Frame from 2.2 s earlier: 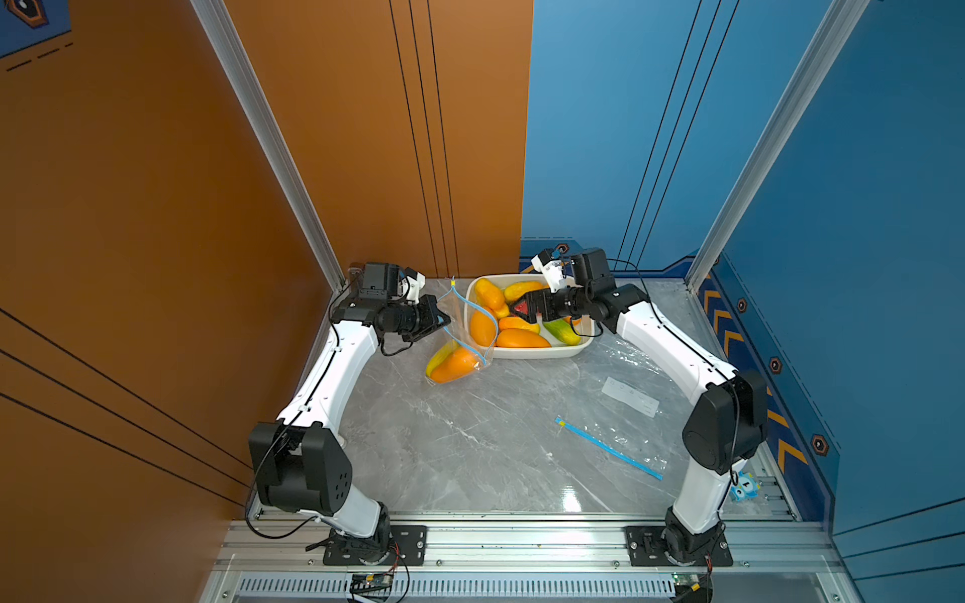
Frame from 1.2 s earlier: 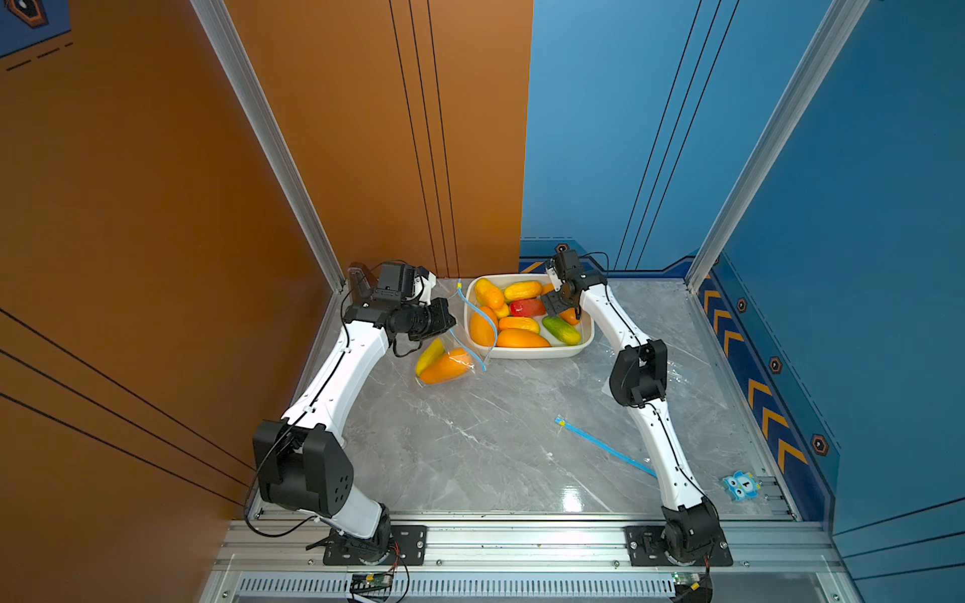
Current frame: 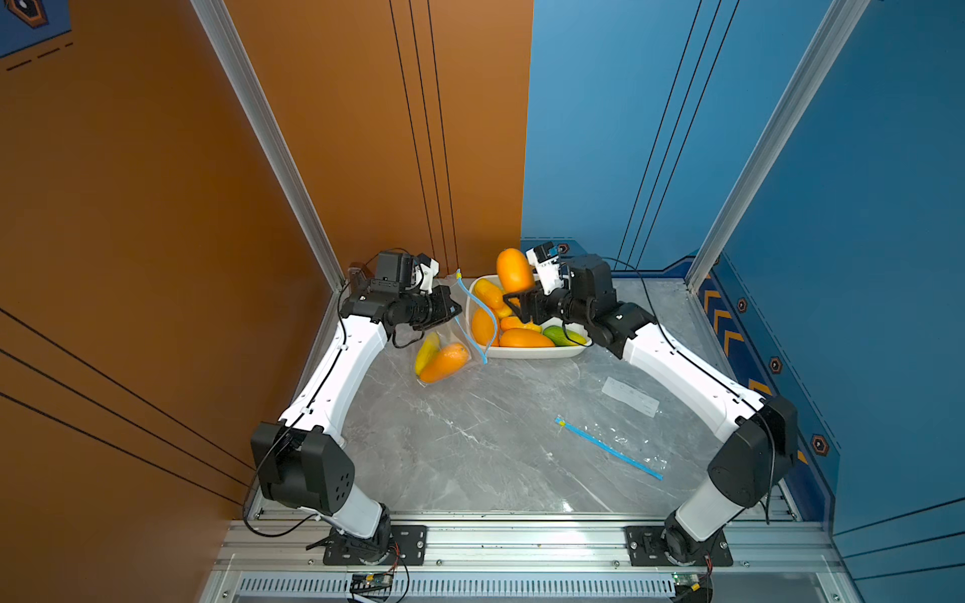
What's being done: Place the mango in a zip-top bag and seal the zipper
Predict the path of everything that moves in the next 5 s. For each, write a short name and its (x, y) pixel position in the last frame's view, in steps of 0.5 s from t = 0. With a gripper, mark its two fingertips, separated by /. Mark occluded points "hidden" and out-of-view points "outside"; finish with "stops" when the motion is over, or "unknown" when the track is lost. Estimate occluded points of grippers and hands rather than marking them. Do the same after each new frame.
long orange mango: (446, 363) (464, 363) (456, 368) (463, 378) (463, 380) (455, 374) (450, 369) (451, 369) (452, 369) (454, 367) (457, 361)
yellow-green mango: (427, 354) (446, 357) (438, 366) (447, 375) (449, 374) (443, 366) (438, 361) (437, 364) (435, 367) (436, 366) (439, 359)
large plump orange mango: (514, 273) (475, 282) (467, 299) (468, 313) (469, 317) (469, 315) (469, 312) (470, 305) (470, 298) (472, 293) (475, 292)
robot's right gripper: (506, 297)/(529, 287) (464, 306)/(482, 293) (459, 323)/(475, 308) (463, 338)/(477, 317) (484, 338)/(497, 314) (457, 349)/(479, 320) (457, 316)/(473, 304) (459, 306)/(477, 296) (465, 286)/(483, 276) (452, 320)/(473, 303) (461, 303)/(476, 293)

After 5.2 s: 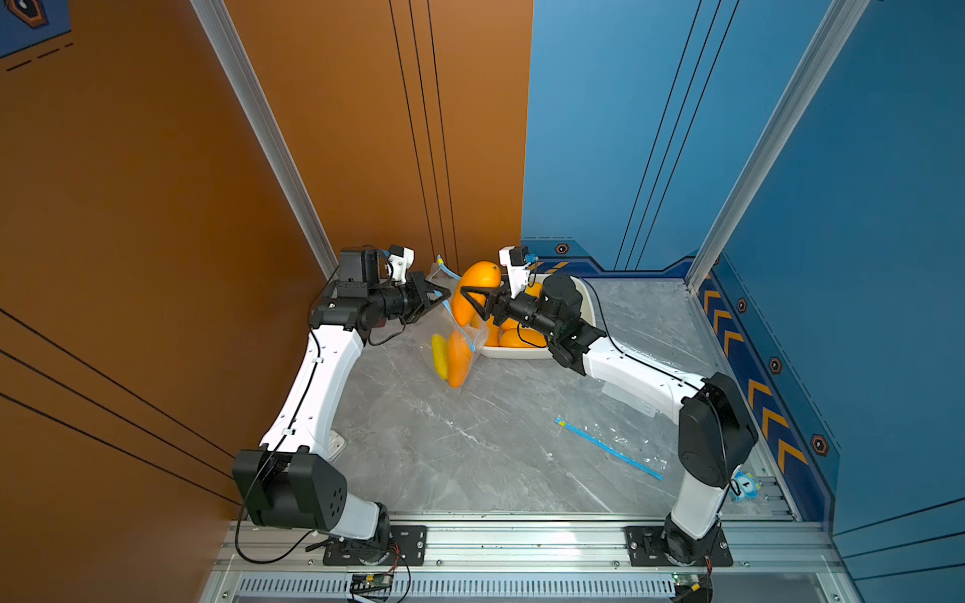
clear zip-top bag with blue zipper: (457, 326) (439, 333) (452, 323) (455, 321) (458, 320) (461, 318) (466, 320) (466, 320) (466, 320) (470, 317) (474, 314)
long orange mango: (458, 359) (434, 359) (454, 354) (456, 353) (459, 351) (461, 350) (461, 348) stops
yellow-green mango: (440, 356) (421, 360) (442, 356) (444, 354) (446, 352) (448, 350) (449, 348) (449, 348) (446, 347) (452, 345) (457, 344)
large plump orange mango: (477, 291) (463, 300) (463, 292) (471, 296) (480, 299) (488, 303) (481, 320) (485, 318) (487, 318) (486, 312) (486, 306)
robot's left gripper: (450, 293)/(450, 292) (448, 293)/(449, 292) (443, 284)/(444, 284) (453, 277)/(453, 276) (454, 276)/(454, 275) (460, 277)/(460, 277) stops
robot's right gripper: (463, 289)/(478, 280) (445, 310)/(459, 301) (442, 298)/(465, 284) (463, 279)/(492, 267) (522, 274)/(544, 278) (497, 286)/(512, 294) (471, 285)/(485, 291) (480, 285)/(495, 289) (474, 288)/(490, 289) (475, 286)/(483, 287) (487, 273)/(488, 273)

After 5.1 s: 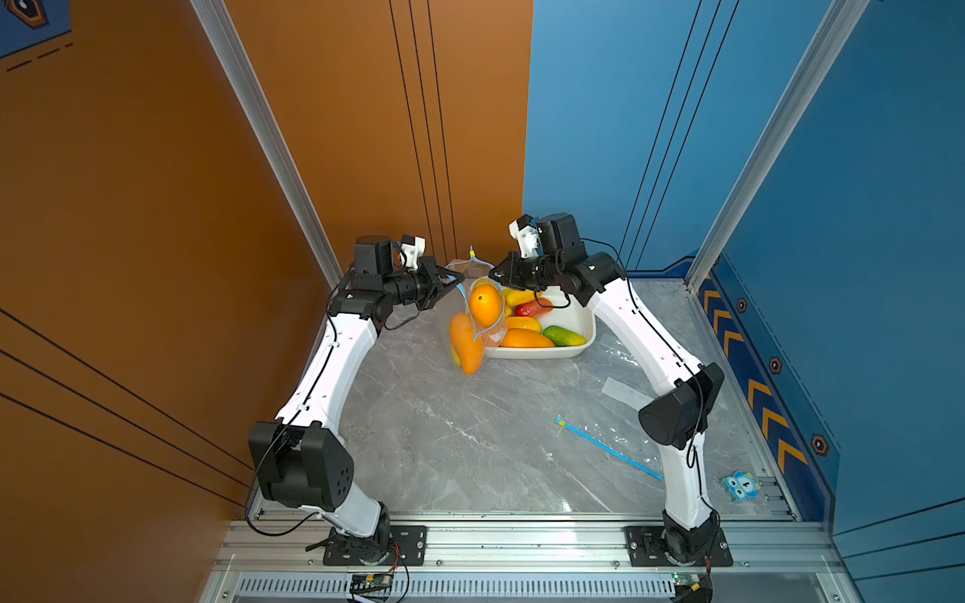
clear zip-top bag with blue zipper: (475, 314) (462, 314) (449, 314) (439, 316) (440, 330) (438, 333) stops
long orange mango: (467, 344) (460, 342) (453, 340) (447, 342) (442, 359) stops
yellow-green mango: (458, 344) hidden hidden hidden (428, 351) (428, 355) (427, 359) stops
large plump orange mango: (485, 305) (471, 306) (456, 308) (444, 312) (440, 326) (433, 335) (425, 344) (418, 353) stops
golden yellow mango: (526, 294) (526, 294) (526, 294) (526, 294) hidden hidden hidden (526, 294) (525, 294) (523, 294) (493, 280)
robot's left gripper: (463, 277)/(463, 276) (460, 278)/(460, 278) (449, 278)/(449, 278) (397, 271)/(397, 271) (407, 297)/(407, 297) (410, 297)/(410, 296) (415, 297)/(415, 297) (424, 301)/(424, 300) stops
robot's right gripper: (490, 274)/(491, 274) (500, 275)/(501, 276) (497, 264)/(497, 264) (445, 280)/(445, 280) (448, 295)/(450, 296) (495, 289)/(518, 293) (508, 292)/(537, 279) (525, 273)/(553, 279) (508, 284)/(530, 296) (511, 288)/(522, 296) (484, 285)/(497, 285)

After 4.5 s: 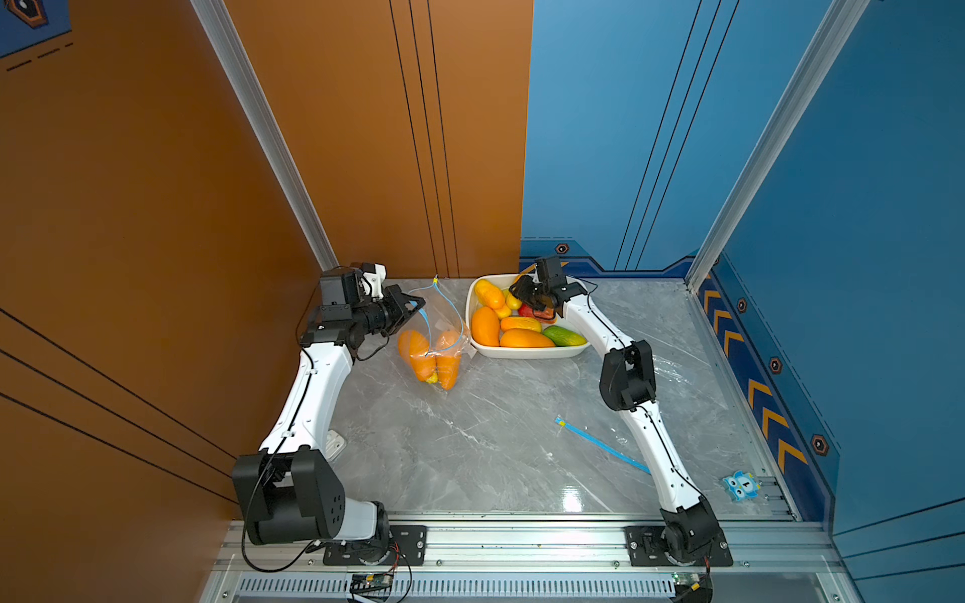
long orange mango: (448, 360) (448, 360) (447, 363) (446, 366) (445, 369) (440, 374) (441, 373) (445, 371) (445, 370) (439, 369) (428, 368)
large plump orange mango: (418, 353) (418, 353) (416, 358) (415, 364) (413, 369) (409, 365) (410, 365) (413, 366) (413, 365) (407, 364) (396, 362)
golden yellow mango: (523, 294) (493, 280) (474, 292) (456, 304) (437, 315) (434, 322) (436, 325) (440, 326) (441, 327) (431, 328) (412, 329)
robot's left gripper: (424, 301)/(424, 301) (428, 301)/(429, 301) (425, 296)/(426, 295) (429, 303)/(429, 303) (427, 305)/(427, 304) (425, 304)/(425, 304) (416, 303)/(416, 302) (417, 303)/(417, 303) (417, 303)/(418, 302) (417, 303)/(418, 302) (397, 302)/(398, 301)
robot's right gripper: (511, 288)/(522, 296) (484, 285)/(497, 285) (440, 329)/(451, 324) (428, 303)/(441, 297) (431, 324)/(444, 317) (424, 340)/(445, 324) (436, 334)/(457, 323) (432, 319)/(443, 314) (452, 307)/(474, 300) (455, 325)/(460, 324) (427, 296)/(428, 296)

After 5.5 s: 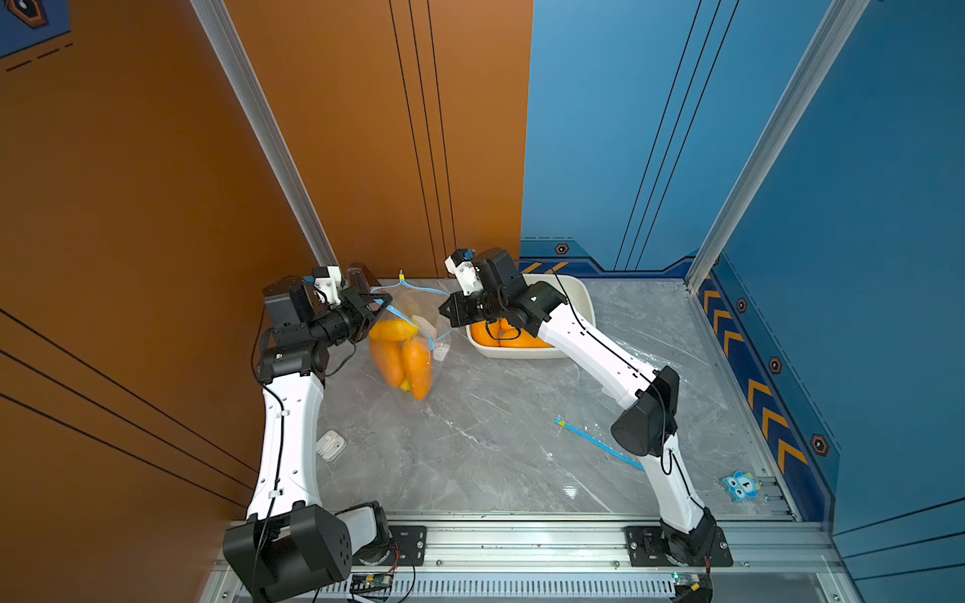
clear zip-top bag with blue zipper: (407, 338) (413, 343) (421, 345) stops
long orange mango: (418, 368) (420, 374) (426, 378) (427, 378) (427, 378) (427, 378) (428, 378) (431, 377) stops
golden yellow mango: (394, 330) (400, 335) (413, 339) stops
slim yellow-orange mango: (520, 324) (520, 324) (520, 324) (520, 324) (519, 324) (519, 311) (511, 283) (475, 297) (446, 310) (446, 314) (446, 319)
robot's left gripper: (390, 297)/(390, 296) (404, 306)/(404, 306) (423, 309)/(423, 308) stops
robot's right gripper: (440, 310)/(441, 310) (463, 305)/(483, 305) (510, 296)/(532, 290) (515, 326)/(537, 317) (507, 331)/(531, 320) (510, 328)/(524, 323) (519, 287)/(535, 283) (457, 309)/(471, 302) (443, 325)/(457, 318) (443, 338)/(457, 328) (441, 335)/(455, 324)

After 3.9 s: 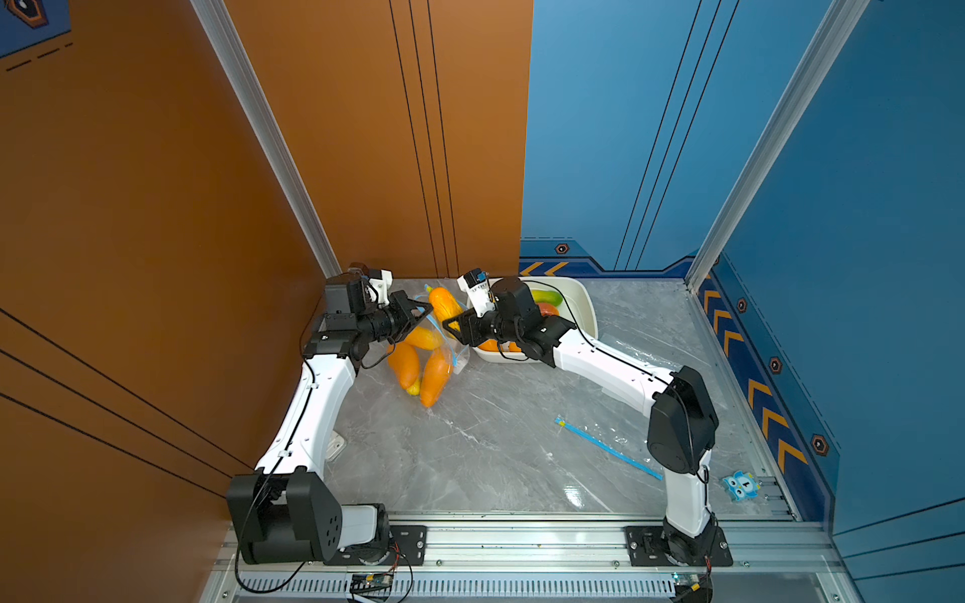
clear zip-top bag with blue zipper: (427, 345) (426, 345) (426, 344) (425, 344) (436, 341) (433, 341) (434, 338) (431, 324) (395, 351) (428, 347) (431, 348)
long orange mango: (434, 377) (436, 376) (437, 375) (439, 374) (454, 372) (451, 372) (457, 369) (463, 357) (391, 390) (425, 383) (428, 382)
yellow-green mango: (412, 377) (413, 377) (415, 377) (416, 377) (433, 375) (430, 375) (437, 374) (448, 356) (374, 384) (409, 372) (411, 372)
large plump orange mango: (404, 365) (404, 365) (404, 366) (404, 366) (422, 365) (418, 365) (425, 365) (433, 345) (371, 369) (407, 354) (407, 356)
golden yellow mango: (422, 338) (421, 337) (419, 337) (418, 336) (427, 335) (422, 335) (427, 335) (431, 318) (384, 344) (427, 342) (429, 342)
slim yellow-orange mango: (446, 309) (446, 314) (446, 318) (446, 323) (454, 332) (452, 332) (454, 332) (448, 321) (409, 353) (448, 350) (452, 351)
robot's left gripper: (432, 307)/(432, 307) (431, 306)/(431, 305) (429, 305)/(429, 304) (429, 304)/(429, 303) (427, 303)/(428, 303) (426, 302)/(427, 301) (420, 301)/(420, 300) (394, 303)/(395, 303) (391, 305)/(391, 304) (421, 312)/(421, 312) (433, 310)/(433, 310)
robot's right gripper: (444, 325)/(458, 318) (443, 336)/(456, 327) (441, 335)/(455, 324) (433, 334)/(457, 316) (453, 321)/(476, 308) (466, 322)/(488, 317) (466, 310)/(467, 309) (446, 291)/(447, 291) (421, 325)/(432, 321) (478, 298)/(494, 292) (498, 303)/(519, 299)

